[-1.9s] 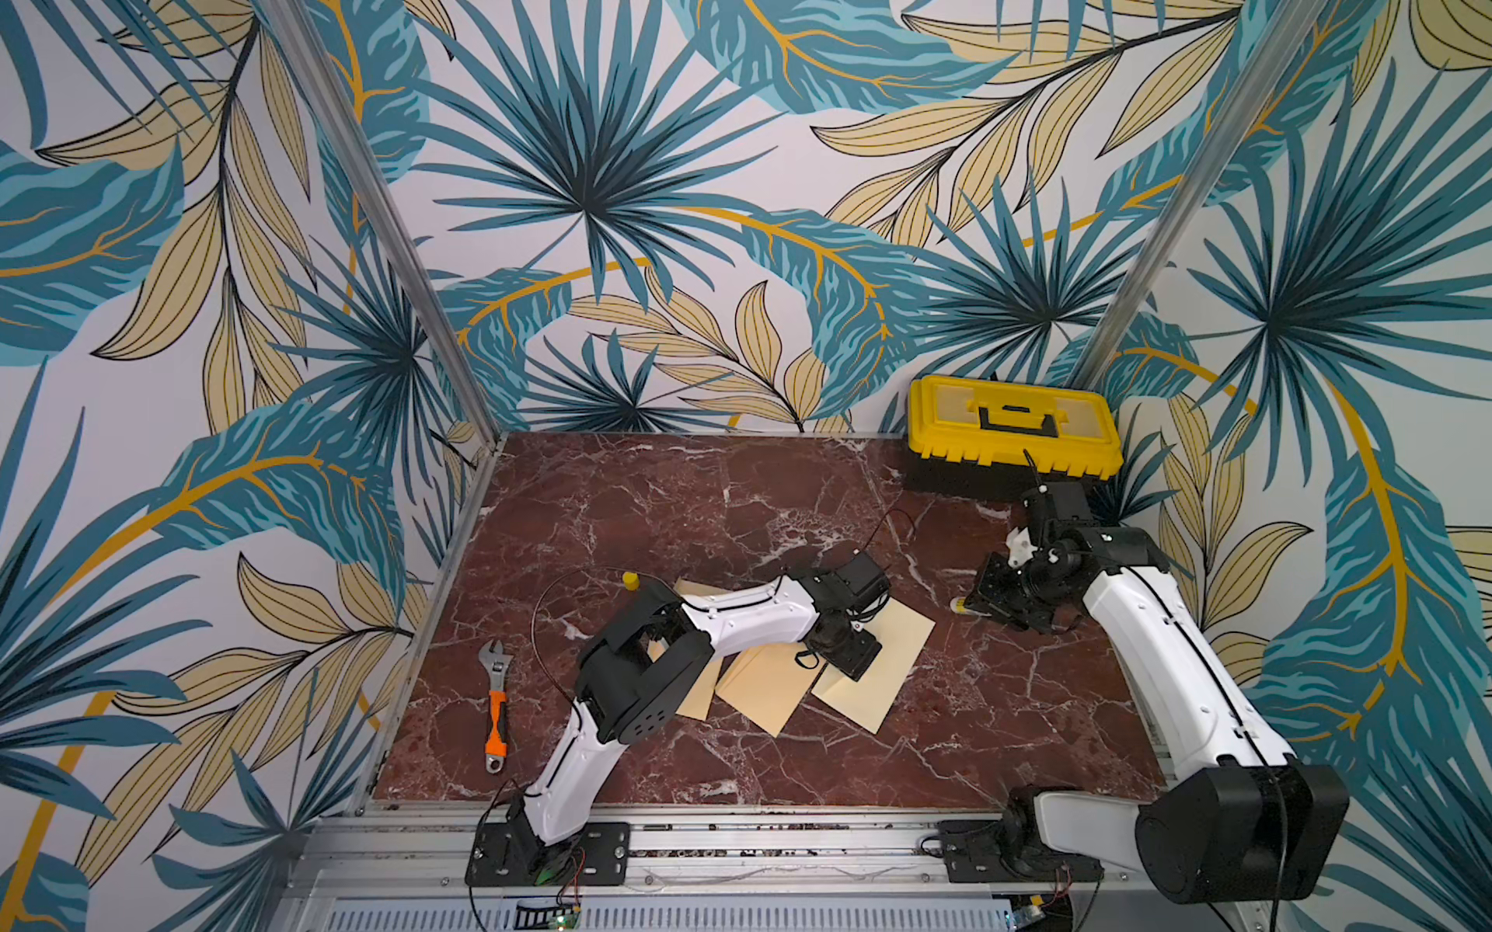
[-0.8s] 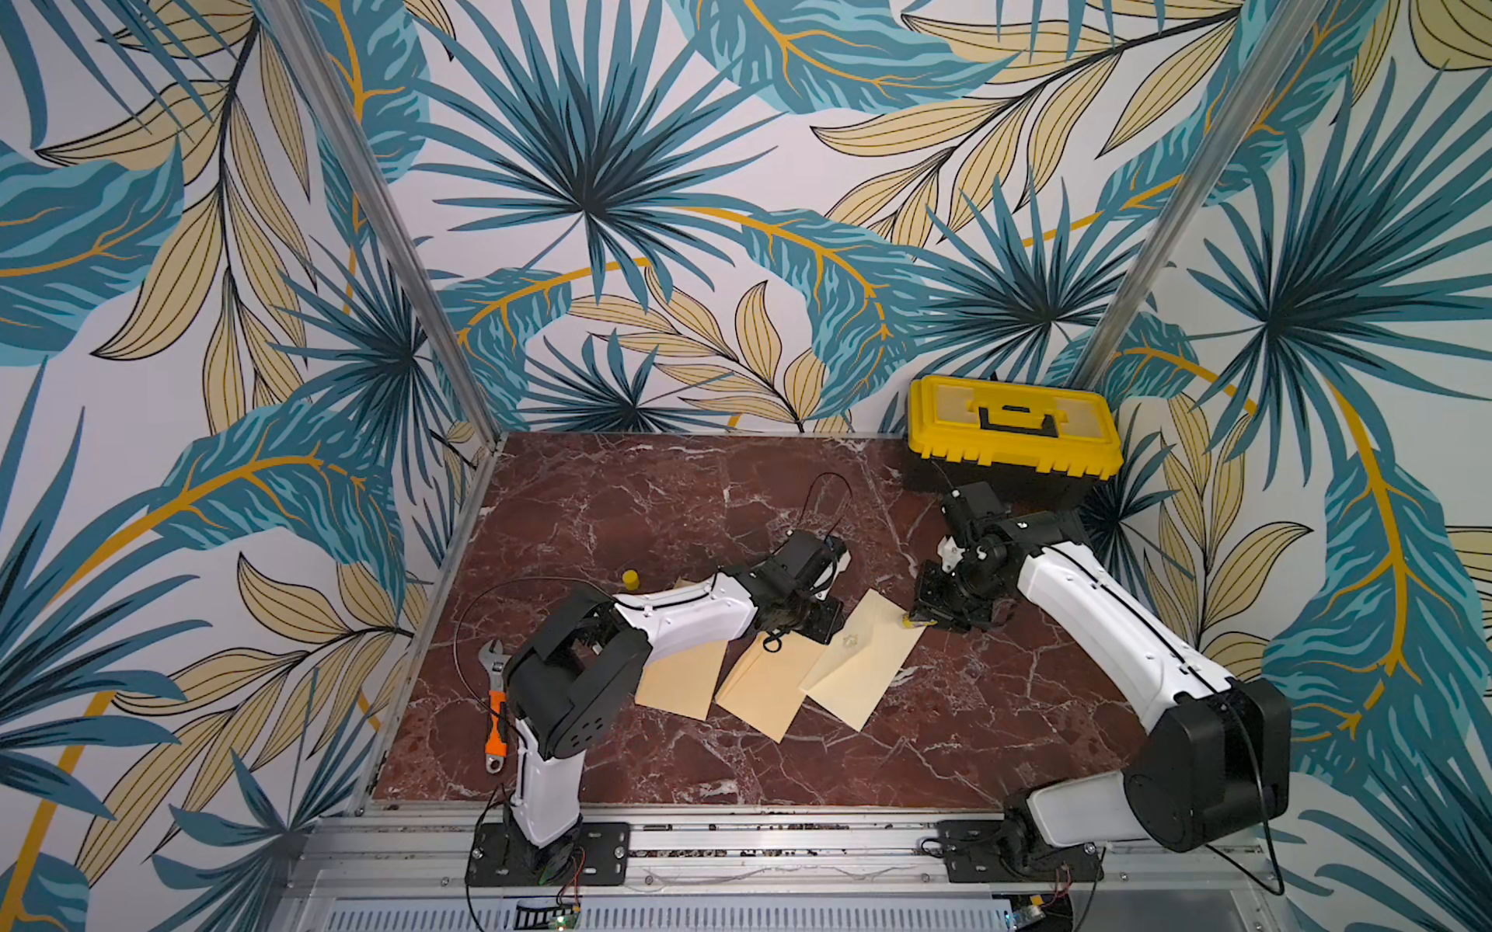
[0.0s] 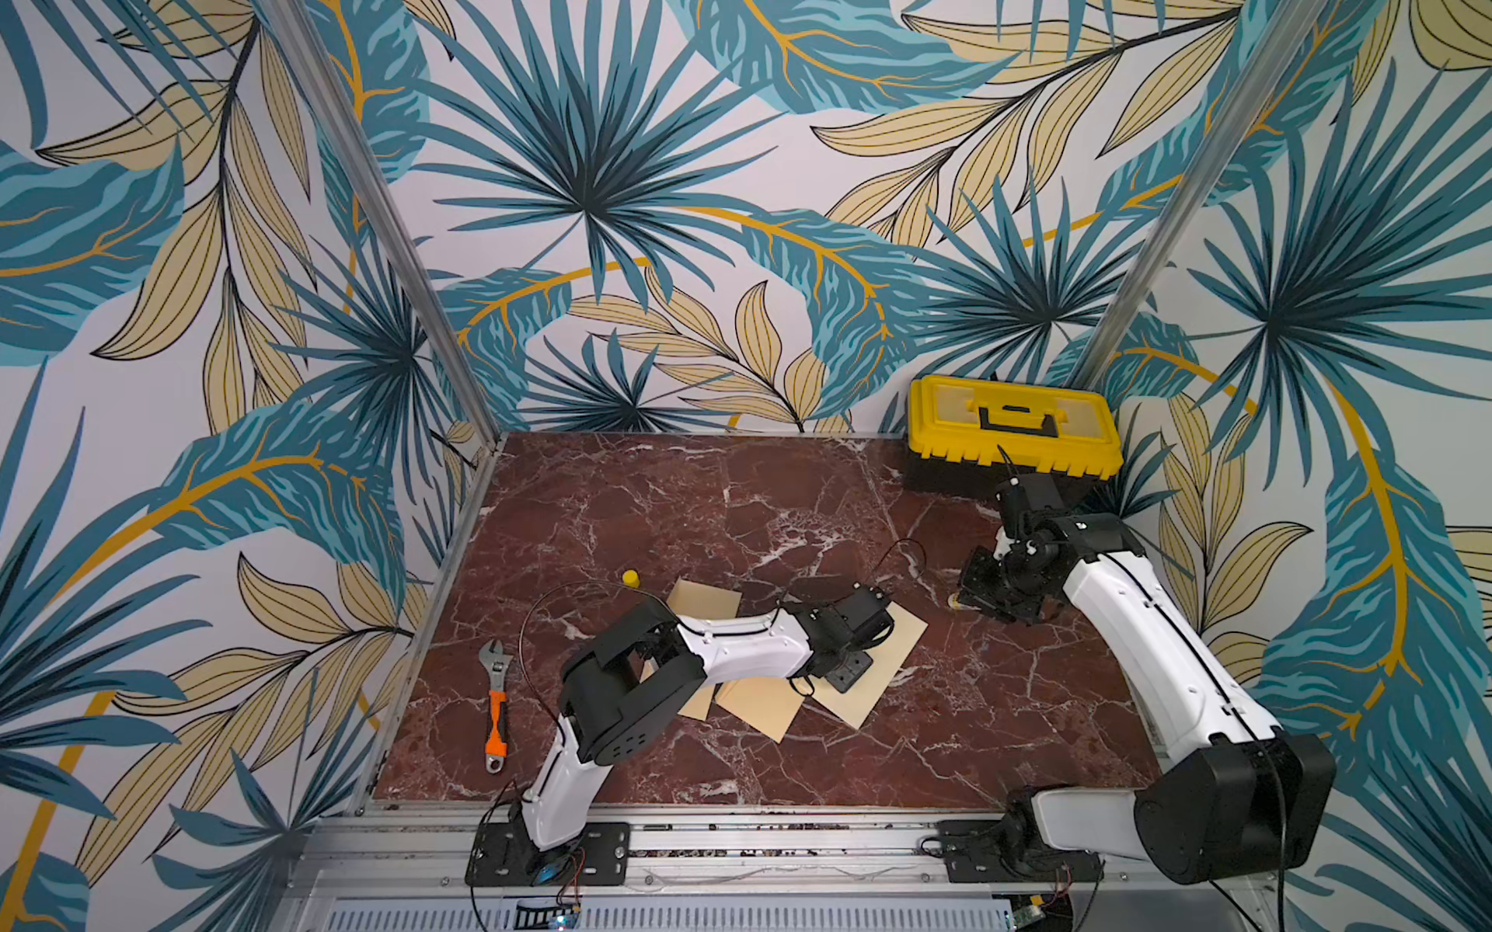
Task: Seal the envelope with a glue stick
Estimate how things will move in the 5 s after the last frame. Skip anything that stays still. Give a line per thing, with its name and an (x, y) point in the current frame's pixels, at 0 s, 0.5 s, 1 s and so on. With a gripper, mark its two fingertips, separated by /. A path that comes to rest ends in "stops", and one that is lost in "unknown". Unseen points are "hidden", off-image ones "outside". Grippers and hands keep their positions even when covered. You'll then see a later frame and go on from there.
cream envelope: (865, 662) (853, 650) (844, 639) (837, 631) (856, 630) (877, 651) (881, 665) stops
yellow glue stick: (967, 601) (965, 603) (964, 605) (963, 606) (956, 606) (932, 617) (909, 633) (895, 639) stops
robot's left gripper: (825, 639)/(852, 665) (817, 637)/(835, 652) (801, 615)/(826, 634) (806, 608)/(827, 633) (829, 608)/(829, 608) (849, 633)/(849, 633) stops
robot's right gripper: (961, 598)/(975, 606) (959, 599)/(974, 607) (956, 599)/(970, 607) (955, 600)/(970, 608) (953, 600)/(967, 608) (924, 612)/(938, 619) (897, 636)/(911, 641) (887, 641)/(901, 645) stops

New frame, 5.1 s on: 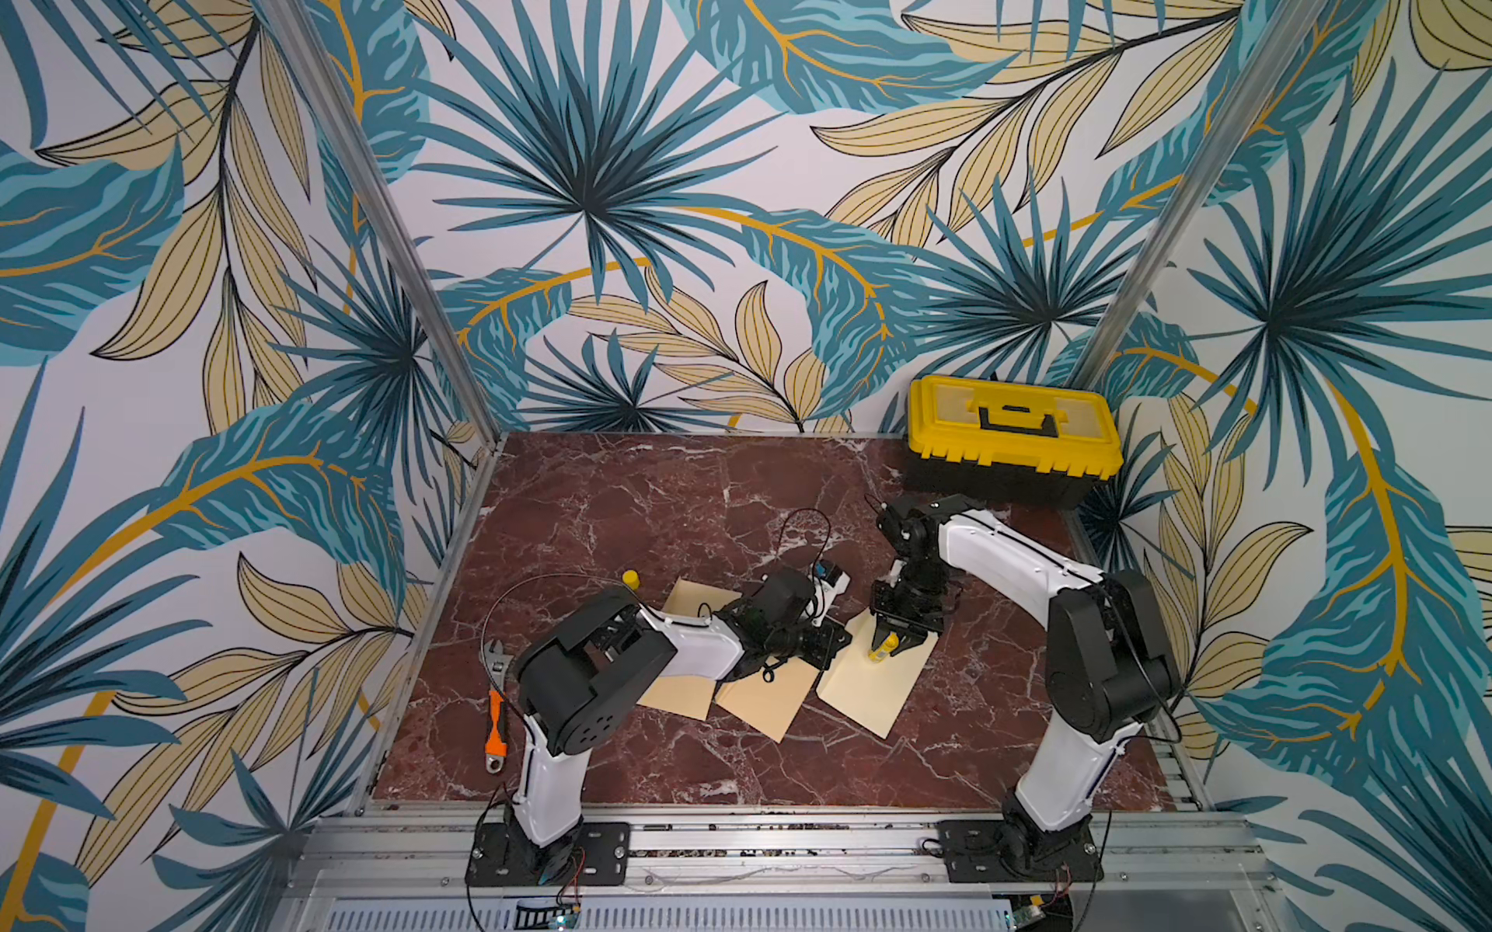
yellow glue stick: (886, 645) (884, 644) (885, 631) (883, 632) (882, 646) (881, 657) (888, 629) (891, 650) (907, 620) (944, 616) (957, 619)
robot's right gripper: (875, 648)/(889, 653) (882, 631)/(897, 634) (880, 632)/(896, 634) (874, 617)/(888, 619) (869, 647)/(884, 649) (874, 653)/(889, 655) (883, 624)/(898, 624) (877, 656)/(892, 658) (894, 628)/(909, 631) (931, 616)/(946, 621) (941, 619)/(957, 624)

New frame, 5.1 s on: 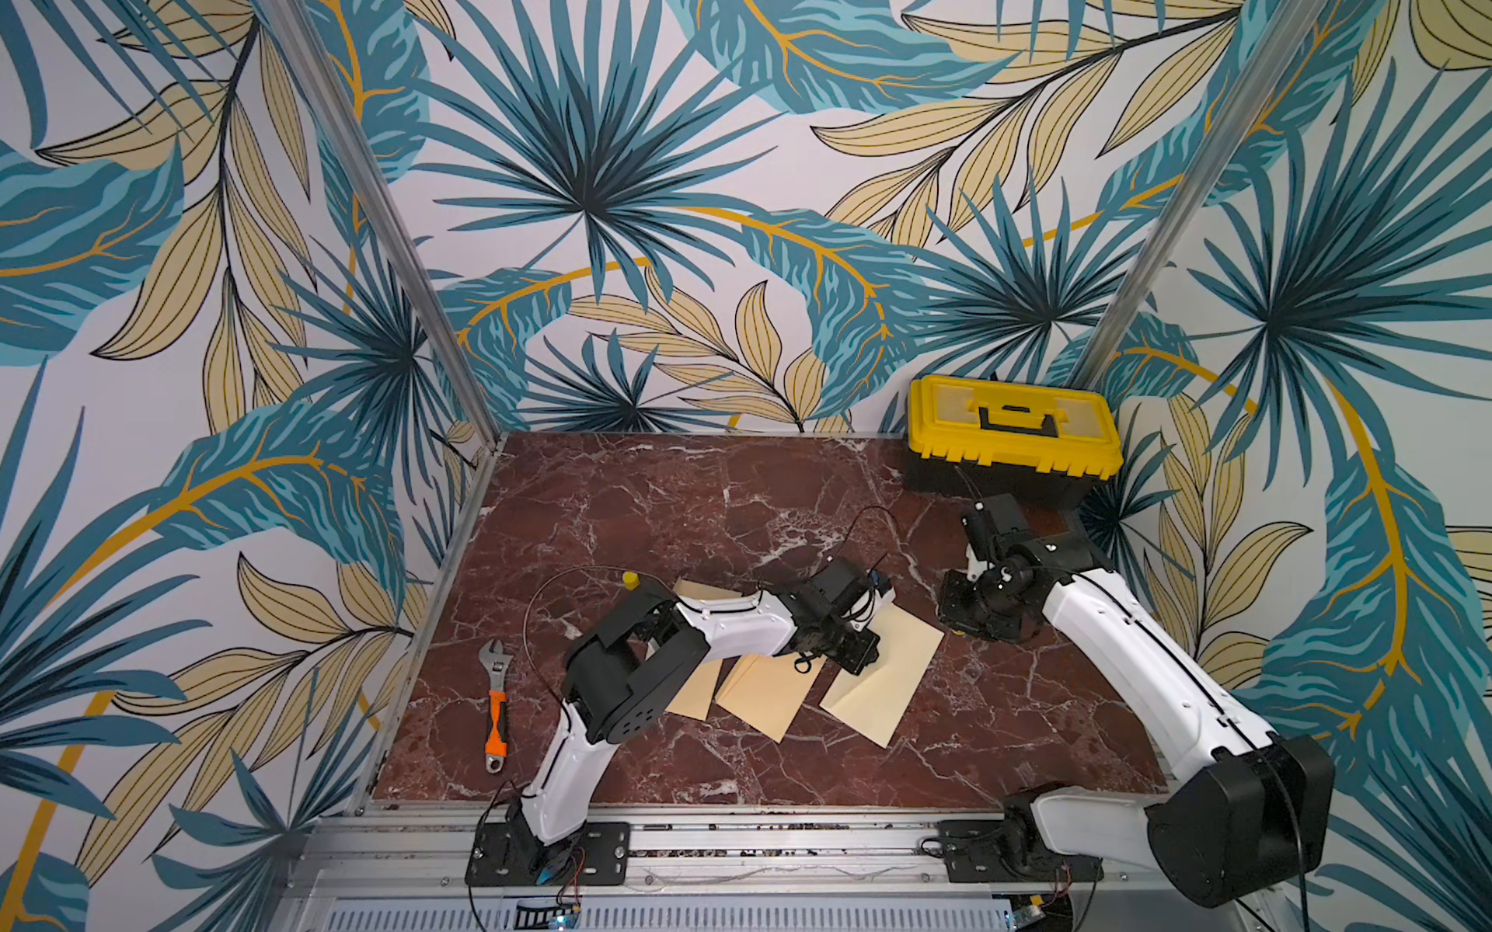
robot's left gripper: (873, 655)/(878, 658) (887, 661)/(891, 664) (883, 664)/(888, 667) (891, 666)/(896, 670) (898, 656)/(903, 660) (901, 664)/(906, 667) (905, 634)/(911, 638) (897, 645)/(903, 649) (901, 659)/(907, 663) (895, 667)/(901, 671) (885, 583)/(893, 588)

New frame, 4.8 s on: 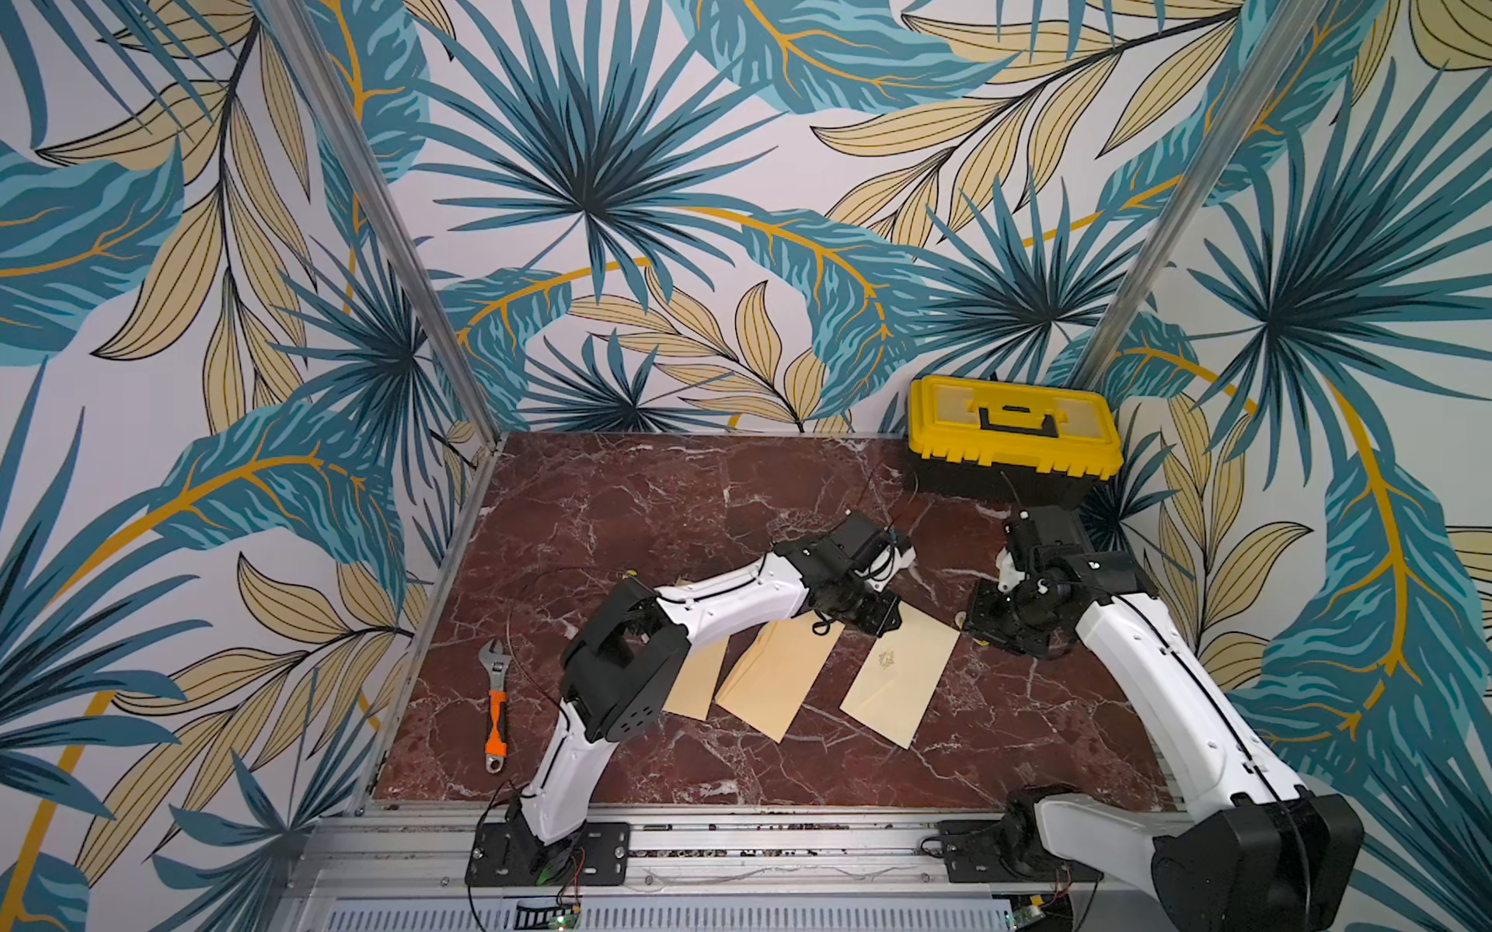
tan envelope: (779, 669) (779, 669) (779, 669) (779, 669) (779, 669) (779, 669) (797, 659) (818, 666) stops
yellow glue stick: (974, 622) (967, 617) (951, 617) (909, 614) (873, 607) (850, 606) (858, 615) (856, 624) (832, 634) stops
robot's left gripper: (892, 621)/(900, 624) (861, 590)/(870, 594) (814, 593)/(827, 599) (735, 621)/(754, 631) (727, 636)/(747, 646) (735, 650)/(754, 659) (760, 652)/(761, 652) (779, 659)/(780, 660) stops
robot's right gripper: (965, 628)/(980, 635) (959, 622)/(974, 629) (949, 619)/(963, 626) (900, 620)/(914, 625) (865, 608)/(879, 612) (842, 609)/(856, 612) (847, 615)/(861, 618) (842, 625)/(857, 627) (818, 637)/(833, 639) stops

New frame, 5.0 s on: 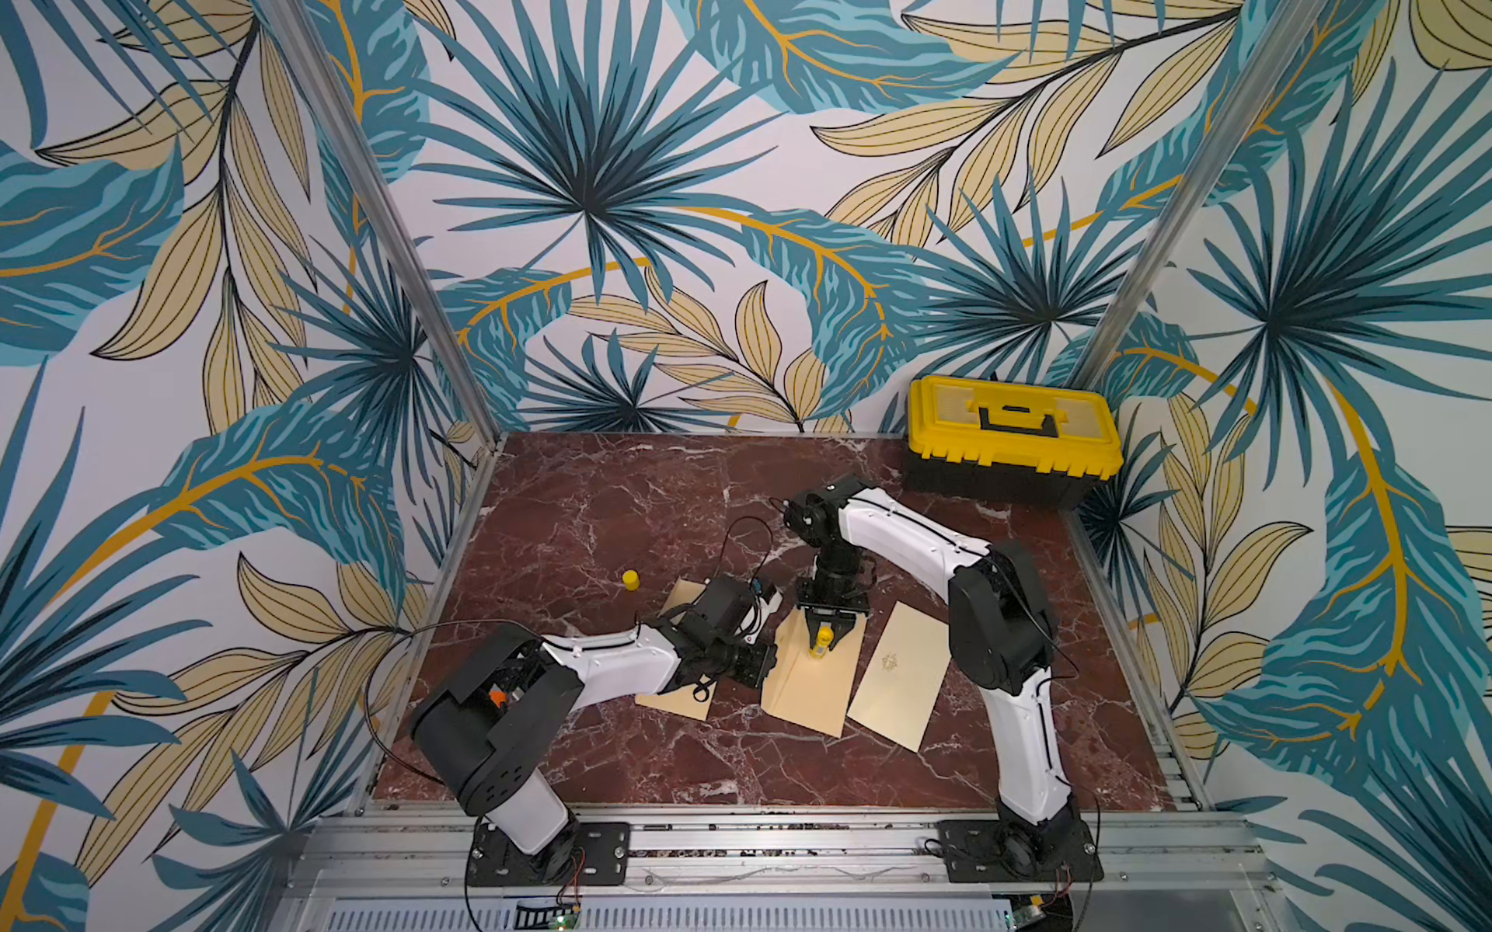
robot's right gripper: (814, 647)/(829, 648) (810, 630)/(825, 632) (813, 644)/(827, 645) (812, 642)/(827, 644) (810, 633)/(825, 635) (811, 652)/(826, 654) (808, 625)/(822, 626) (813, 621)/(828, 622) (815, 634)/(829, 632) (809, 616)/(823, 613) (813, 644)/(827, 641)

